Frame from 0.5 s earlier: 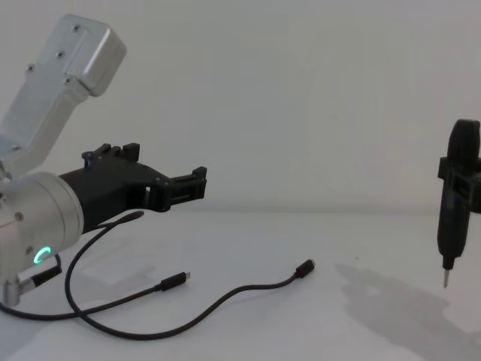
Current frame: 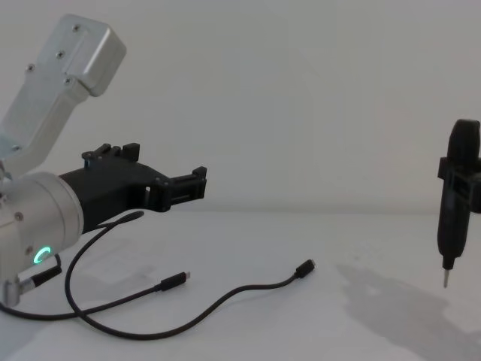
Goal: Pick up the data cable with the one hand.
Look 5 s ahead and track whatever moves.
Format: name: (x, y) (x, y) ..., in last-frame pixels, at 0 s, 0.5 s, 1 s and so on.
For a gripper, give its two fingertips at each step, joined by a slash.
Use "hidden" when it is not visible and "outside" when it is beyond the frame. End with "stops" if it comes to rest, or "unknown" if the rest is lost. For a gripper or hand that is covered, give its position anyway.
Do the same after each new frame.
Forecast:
black tester pen: (457, 196) (457, 196) (457, 196) (457, 196) (457, 196) (457, 195) (457, 195) (455, 193) (444, 175) (444, 170) (449, 173)
left gripper: (134, 151)/(201, 178) (134, 151)/(201, 178) (134, 151)/(201, 178) (134, 151)/(201, 178) (134, 151)/(201, 178) (153, 158)/(217, 184) (172, 165)/(232, 190) (195, 176)/(250, 201) (223, 216)/(270, 242) (230, 246)/(273, 279) (229, 248)/(272, 287)
right gripper: (443, 168)/(466, 165) (443, 168)/(466, 165) (443, 168)/(466, 165) (443, 168)/(466, 165) (443, 168)/(466, 165) (443, 168)/(466, 165) (443, 168)/(466, 165) (441, 165)/(466, 162) (431, 148)/(464, 148) (432, 143)/(465, 144) (437, 146)/(469, 147)

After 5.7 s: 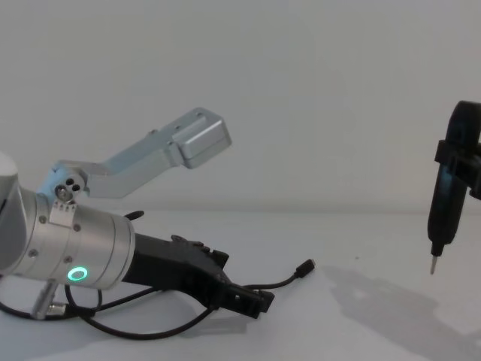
black tester pen: (452, 179) (453, 181) (442, 183) (413, 185) (384, 183) (365, 182) (353, 183) (343, 187) (333, 190) (327, 194) (323, 195)
left gripper: (223, 260)/(268, 302) (230, 269)/(259, 296) (238, 277)/(247, 286) (239, 277)/(244, 284) (241, 279)/(247, 287) (246, 284)/(251, 293) (250, 289)/(254, 297) stops
right gripper: (440, 151)/(472, 152) (440, 153)/(473, 154) (430, 156)/(463, 156) (401, 159)/(432, 157) (373, 158)/(402, 155) (353, 158)/(381, 155) (341, 161)/(368, 158) (331, 165)/(357, 162) (321, 169)/(346, 165) (314, 173)/(339, 169) (311, 174)/(335, 171)

